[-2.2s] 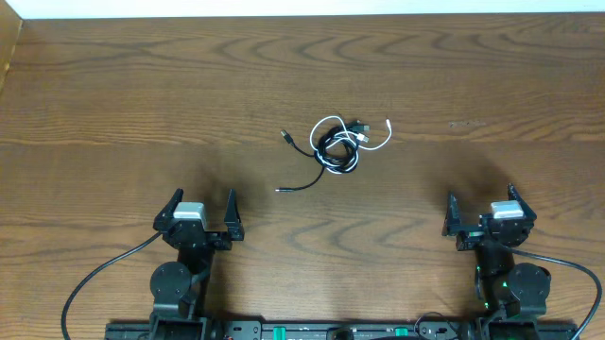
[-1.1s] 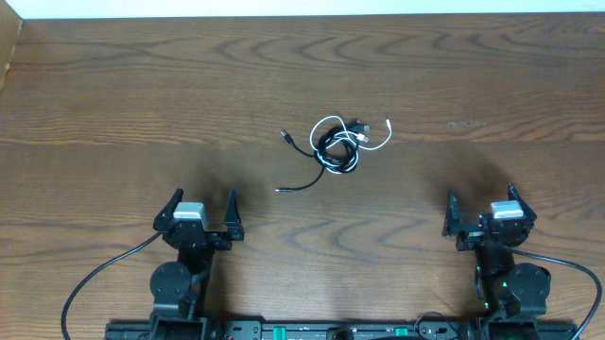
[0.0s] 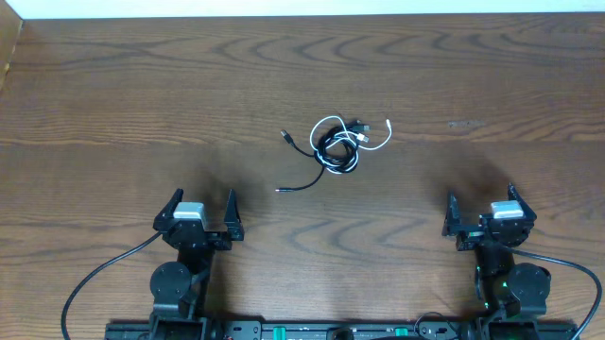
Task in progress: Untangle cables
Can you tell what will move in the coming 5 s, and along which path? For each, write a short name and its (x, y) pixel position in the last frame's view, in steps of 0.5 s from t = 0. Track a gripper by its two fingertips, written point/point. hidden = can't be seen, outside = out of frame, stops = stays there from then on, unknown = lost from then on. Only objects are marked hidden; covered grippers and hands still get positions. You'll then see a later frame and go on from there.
robot's left gripper: (184, 192)/(233, 193) (190, 195)/(238, 197) (207, 180)/(253, 188) (217, 163)/(262, 172) (220, 153)/(264, 160) (222, 153)/(265, 158) (218, 103)/(265, 102) (269, 105)/(308, 100) (314, 152)/(338, 142) (321, 153)/(334, 144) (329, 157)/(341, 150)
robot's right gripper: (450, 191)/(505, 186) (450, 192)/(504, 186) (449, 192)/(504, 186) (447, 192)/(501, 185) (443, 193)/(496, 185) (445, 183)/(500, 173) (447, 125)/(502, 115) (426, 117)/(464, 112) (424, 120)/(459, 116) stops

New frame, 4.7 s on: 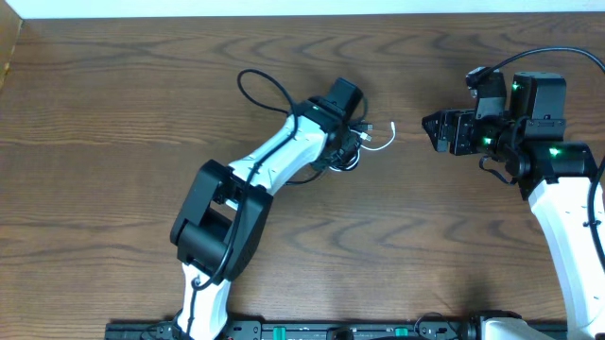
white cable: (348, 146) (351, 149) (359, 167) (359, 170) (357, 169) (356, 162) (352, 154) (327, 154) (340, 148) (323, 154) (327, 147)
long black cable: (331, 157) (334, 157) (345, 162) (350, 162) (353, 160) (346, 159) (332, 159) (309, 160) (327, 144) (316, 148) (318, 144)
coiled black cable: (336, 149) (337, 151) (347, 162) (351, 163) (353, 161) (347, 159) (334, 158) (310, 159) (328, 145) (316, 151) (318, 147)
robot's left gripper: (327, 156)/(340, 148) (329, 156)/(335, 152) (336, 154)/(338, 154) (354, 140)/(355, 140) (357, 139)/(359, 139) (355, 139)/(356, 139) (317, 146)/(319, 146) (319, 145)/(320, 145) (323, 123)/(324, 122) (323, 113)/(323, 112) (324, 113)/(324, 111)
robot's right gripper: (424, 121)/(458, 118) (420, 124)/(455, 122) (420, 121)/(453, 119) (403, 123)/(430, 120) (373, 141)/(389, 138) (372, 149)/(372, 149) (423, 119)/(423, 119) (445, 124)/(454, 127) (377, 139)/(397, 141) (335, 155)/(354, 140) (331, 147)/(332, 147)

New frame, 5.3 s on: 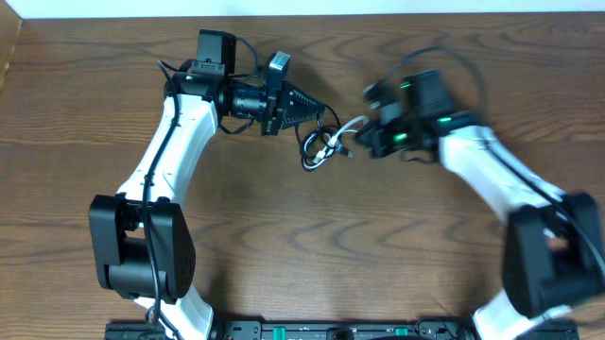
white cable: (330, 143) (378, 144) (366, 156) (367, 154) (372, 154) (371, 155) (366, 150) (349, 143) (328, 146) (327, 143) (347, 141)
long black cable: (319, 141) (323, 136) (333, 154) (336, 152) (336, 152) (337, 152) (341, 151) (339, 146) (337, 139) (336, 141) (354, 141)
coiled black cable: (320, 144) (325, 142) (337, 158) (337, 159) (337, 159) (339, 159) (337, 151) (329, 135) (325, 129) (322, 135) (341, 137)
robot's left gripper: (323, 109)/(323, 108) (306, 131)/(307, 131) (334, 156)/(342, 158) (306, 139)/(329, 134) (285, 130)/(308, 127) (309, 150)/(325, 150) (323, 156)/(324, 156) (319, 125)/(320, 125) (320, 110)/(321, 109) (321, 108)/(323, 107) (320, 99)/(321, 99)
robot's right gripper: (356, 137)/(356, 137) (462, 123)/(462, 123) (456, 115)/(476, 125) (458, 107)/(494, 127) (514, 114)/(555, 142) (490, 116)/(526, 136) (471, 118)/(504, 133) (410, 105)/(427, 99) (337, 122)/(357, 119) (339, 125)/(360, 127) (368, 156)/(368, 156)

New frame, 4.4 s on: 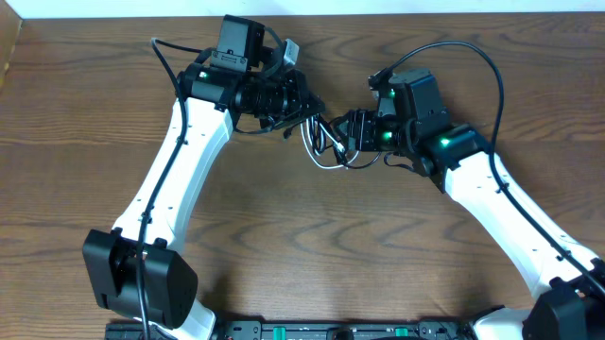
white cable: (323, 144) (343, 142) (362, 140) (382, 138) (401, 135) (412, 142) (410, 141) (404, 140) (367, 126) (331, 117) (318, 124)
long black cable: (333, 141) (351, 141) (369, 141) (387, 142) (403, 134) (421, 140) (420, 140) (415, 137) (381, 130) (347, 125) (323, 126)
coiled black cable: (319, 135) (337, 137) (356, 138) (375, 140) (387, 141) (400, 148) (397, 149) (389, 151) (350, 128) (312, 110) (306, 119)
robot's left gripper: (321, 108)/(323, 107) (321, 105)/(322, 105) (307, 92)/(308, 92) (296, 99)/(298, 99) (297, 104)/(317, 97) (360, 117)/(381, 117) (391, 130)/(408, 134) (401, 144)/(403, 144) (348, 112)/(349, 111) (289, 85)/(290, 85) (292, 86)/(293, 85)
robot's right gripper: (337, 126)/(360, 127) (356, 149)/(356, 149) (421, 157)/(421, 157) (408, 136)/(408, 136) (428, 82)/(428, 82) (426, 93)/(426, 93) (427, 98)/(427, 98) (431, 107)/(431, 107) (432, 132)/(432, 132) (428, 155)/(428, 155) (400, 146)/(423, 152)

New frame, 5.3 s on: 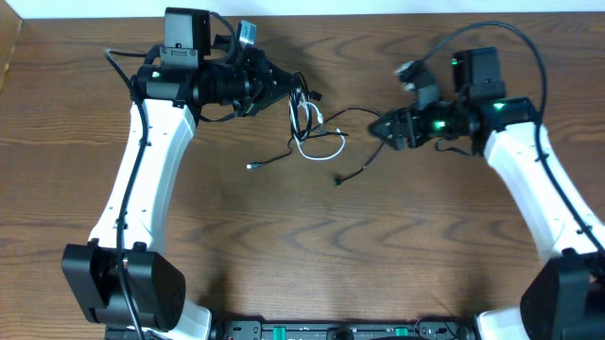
white cable: (312, 128) (306, 130) (310, 133) (318, 133) (329, 144) (320, 150) (315, 157) (317, 161) (317, 163) (325, 160) (324, 122)
long black cable: (305, 128) (305, 135) (311, 137) (339, 135) (371, 142) (388, 149) (380, 150) stops
coiled black cable: (317, 131) (317, 136) (322, 140) (331, 137) (334, 131) (331, 139) (330, 152) (305, 165) (305, 165) (307, 163) (321, 147)
robot's left gripper: (297, 83)/(298, 82) (305, 86)/(306, 85) (319, 93)/(320, 91) (299, 108)/(301, 107) (297, 110)/(298, 109) (291, 105)/(292, 105) (276, 108)/(295, 100) (311, 137)/(332, 136) (326, 174)/(341, 177) (328, 181)/(330, 181) (336, 77)/(338, 78)
robot's right gripper: (368, 129)/(389, 118) (329, 159)/(340, 138) (329, 141)/(332, 138) (394, 118)/(394, 118) (485, 141)/(485, 141) (478, 151)/(504, 159) (428, 136)/(450, 140) (427, 137)/(450, 141) (427, 138)/(450, 143) (427, 138)/(450, 143) (419, 124)/(436, 127)

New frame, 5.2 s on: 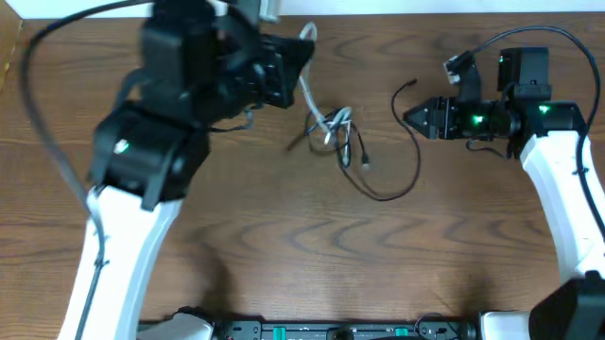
white cable: (321, 97) (291, 109) (226, 95) (226, 114) (257, 141) (261, 136) (273, 132) (286, 133) (299, 133) (340, 142) (337, 144)
long black cable: (374, 152) (367, 160) (366, 161) (366, 161) (366, 159) (397, 128) (452, 64) (423, 46) (412, 60) (424, 69) (428, 71)
coiled black cable: (330, 138) (292, 169) (287, 169) (287, 168) (287, 168) (319, 148) (384, 108) (385, 106) (376, 106) stops
robot's left gripper: (309, 45)/(311, 45) (279, 35)/(281, 35) (203, 12)/(205, 11) (215, 66)/(216, 65) (232, 90)/(233, 89) (246, 94)/(247, 93) (267, 97)/(268, 96) (283, 94)/(284, 93) (303, 74)/(304, 74) (343, 113)/(360, 108) (350, 126)/(365, 124)
robot's right gripper: (404, 117)/(423, 116) (358, 123)/(375, 117) (324, 152)/(340, 148) (328, 182)/(344, 173) (339, 184)/(339, 184) (397, 70)/(397, 70) outside outside outside (467, 7)/(467, 7) (466, 35)/(466, 35)

